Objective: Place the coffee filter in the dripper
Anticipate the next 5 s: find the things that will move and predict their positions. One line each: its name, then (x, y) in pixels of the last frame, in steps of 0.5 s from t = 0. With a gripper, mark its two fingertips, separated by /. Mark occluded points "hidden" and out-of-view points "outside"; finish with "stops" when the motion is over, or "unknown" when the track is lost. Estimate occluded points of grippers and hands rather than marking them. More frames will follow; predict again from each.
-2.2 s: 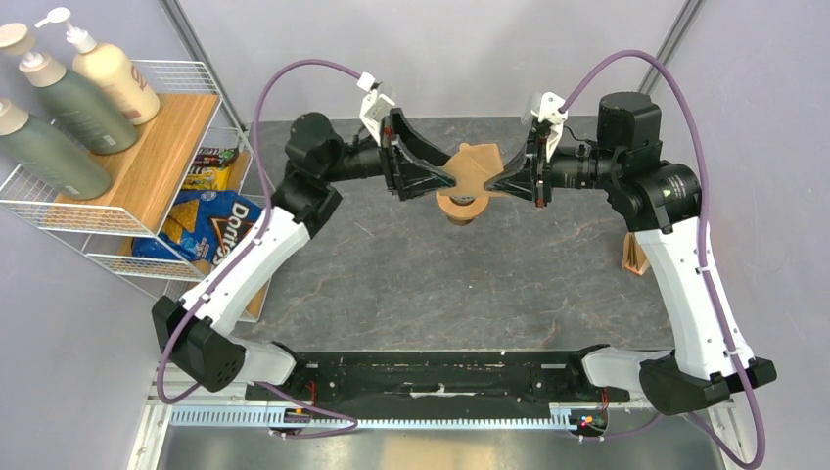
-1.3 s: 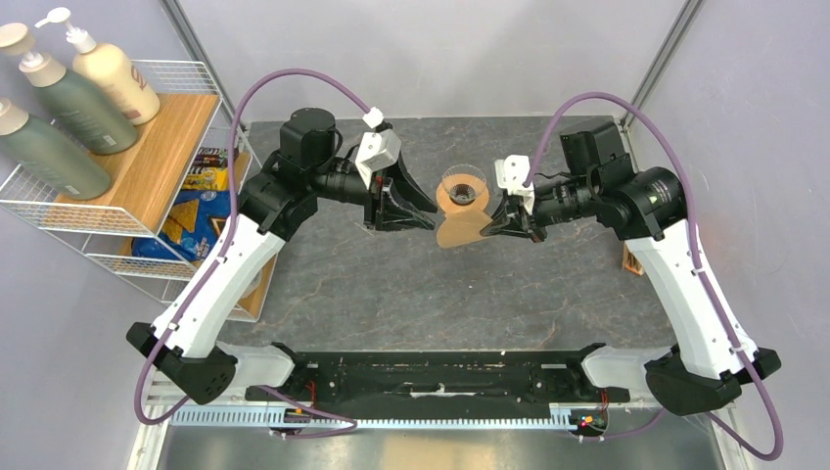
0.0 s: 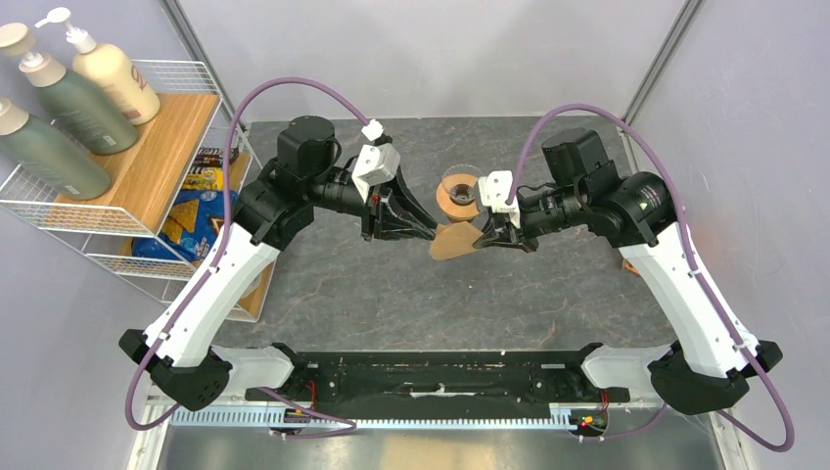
robot's left gripper: (437, 227)/(436, 235) (438, 225)/(436, 232) (440, 231)/(439, 236) (442, 237)/(441, 243) (447, 245)/(444, 255) (450, 246)/(447, 257) (427, 238)/(424, 250) (433, 232)/(431, 244) (440, 233)/(438, 245) (446, 236)/(445, 246) (453, 246)/(453, 246)

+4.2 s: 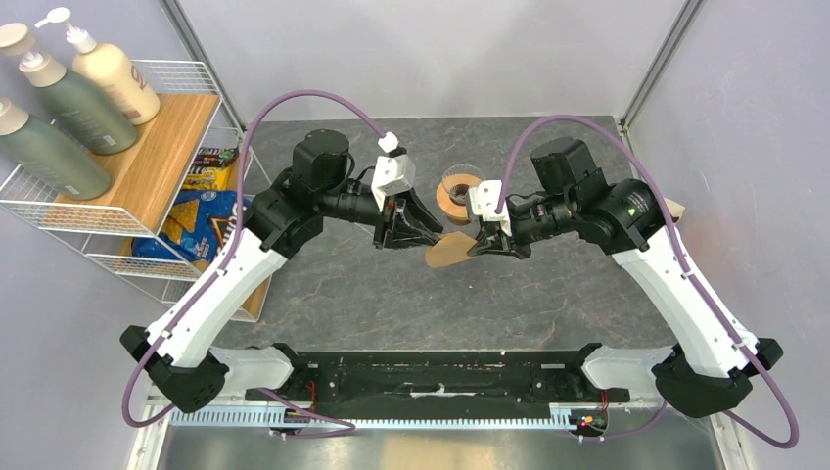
brown paper coffee filter: (450, 251) (449, 251) (448, 252) (447, 252) (451, 227) (454, 217) (453, 214) (453, 211) stops
robot's left gripper: (444, 231)/(443, 241) (449, 242)/(448, 252) (450, 243)/(450, 243) (457, 242)/(455, 256) (454, 231)/(454, 231) (465, 221)/(465, 221) (465, 220)/(465, 220) (463, 220)/(463, 220) (464, 220)/(469, 224) (465, 221)/(465, 221) (465, 214)/(465, 214)
robot's right gripper: (467, 251)/(467, 251) (466, 252)/(466, 252) (472, 258)/(471, 251) (468, 255)/(468, 255) (480, 270)/(479, 226) (476, 237)/(479, 200) (476, 229)/(477, 211) (476, 226)/(477, 218) (475, 227)/(475, 220) (473, 243)/(475, 213) (471, 244)/(476, 211)

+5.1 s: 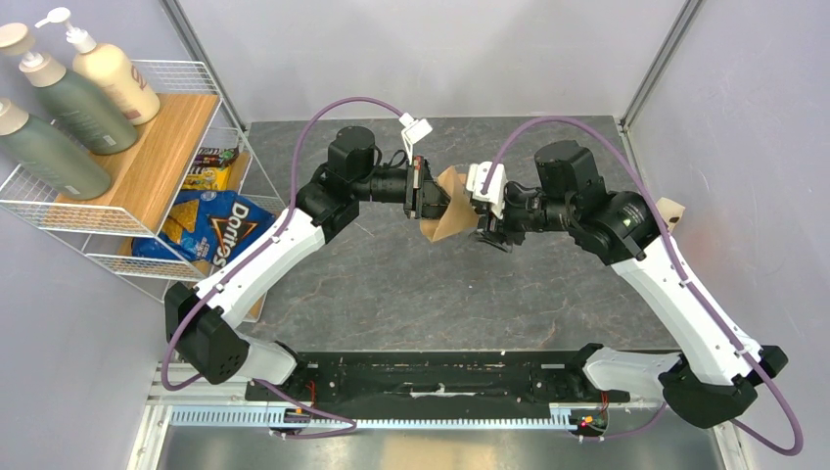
brown paper coffee filter: (449, 206) (450, 209) (450, 237) (450, 246) (449, 242) (457, 228) (456, 205) (459, 203) stops
robot's left gripper: (465, 215)/(465, 215) (459, 217)/(460, 218) (451, 215)/(453, 229) (460, 221)/(461, 237) (460, 234)/(460, 234) (436, 196)/(438, 219) (431, 199)/(431, 239) (459, 216)/(460, 248) (466, 220)/(468, 236) (467, 231)/(467, 231) (475, 223)/(475, 223)
robot's right gripper: (469, 235)/(473, 212) (470, 227)/(470, 226) (471, 246)/(471, 246) (471, 251)/(471, 251) (471, 253)/(471, 253) (479, 241)/(479, 241) (471, 229)/(471, 229) (469, 229)/(469, 229) (468, 232)/(468, 232) (469, 243)/(470, 232) (473, 246)/(478, 224)

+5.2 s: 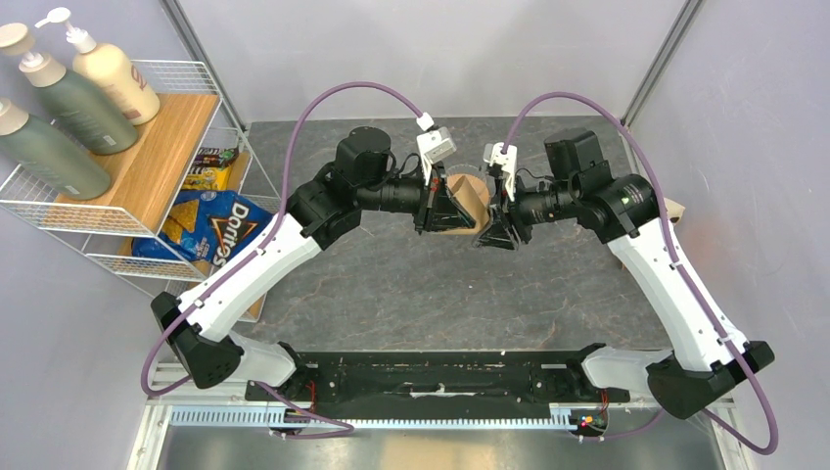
brown paper coffee filter: (463, 206) (466, 205) (466, 210) (463, 223) (461, 226) (460, 228) (460, 223) (459, 183) (460, 173) stops
robot's left gripper: (475, 222)/(475, 222) (473, 224)/(473, 224) (434, 190)/(438, 207) (425, 177)/(432, 197) (457, 212)/(461, 226) (462, 221)/(462, 221) (464, 220)/(464, 220) (453, 176)/(453, 176) (447, 162)/(447, 162) (451, 169)/(455, 170) (412, 141)/(440, 146)
robot's right gripper: (473, 241)/(475, 228) (473, 234)/(473, 231) (478, 235)/(478, 235) (481, 238)/(481, 238) (475, 241)/(475, 241) (477, 262)/(477, 225) (475, 267)/(477, 236) (509, 225)/(534, 200) (511, 215)/(541, 196) (509, 208)/(538, 190) (494, 174)/(516, 160)

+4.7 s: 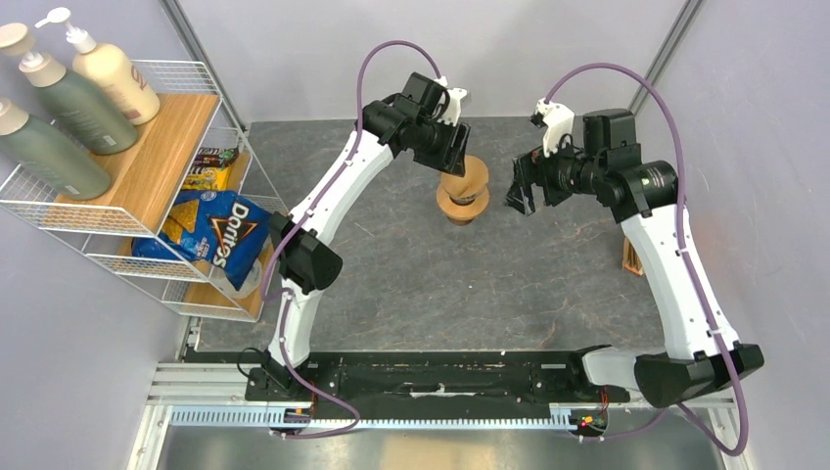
robot's left gripper: (444, 166)/(463, 173) (383, 133)/(412, 139) (372, 150)/(401, 157) (365, 148)/(395, 155) (365, 150)/(395, 157) (366, 151)/(396, 157) (376, 156)/(402, 161) (409, 154)/(418, 154) (433, 169)/(442, 169) (438, 173)/(444, 172) (444, 178)/(448, 178)
robot's right gripper: (505, 199)/(535, 182) (479, 159)/(492, 150) (463, 172)/(467, 169) (463, 193)/(466, 190) (463, 196)/(466, 192) (457, 192)/(463, 186) (462, 191)/(465, 187) (477, 171)/(483, 165) (493, 172)/(500, 169) (492, 177)/(497, 175) (493, 179)/(495, 179)

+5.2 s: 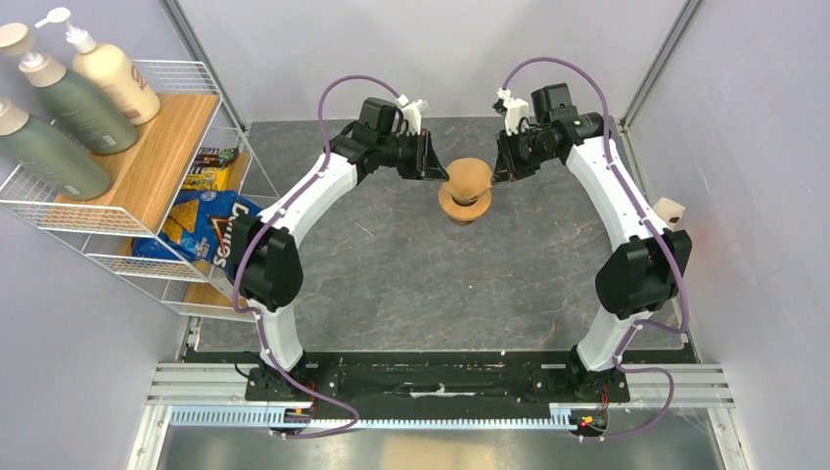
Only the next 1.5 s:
robot's left gripper: (444, 178)/(448, 178) (437, 178)/(455, 178) (412, 158)/(437, 161) (362, 153)/(393, 163)
robot's right gripper: (493, 181)/(494, 181) (486, 183)/(499, 179) (485, 163)/(512, 151) (524, 169)/(559, 160)

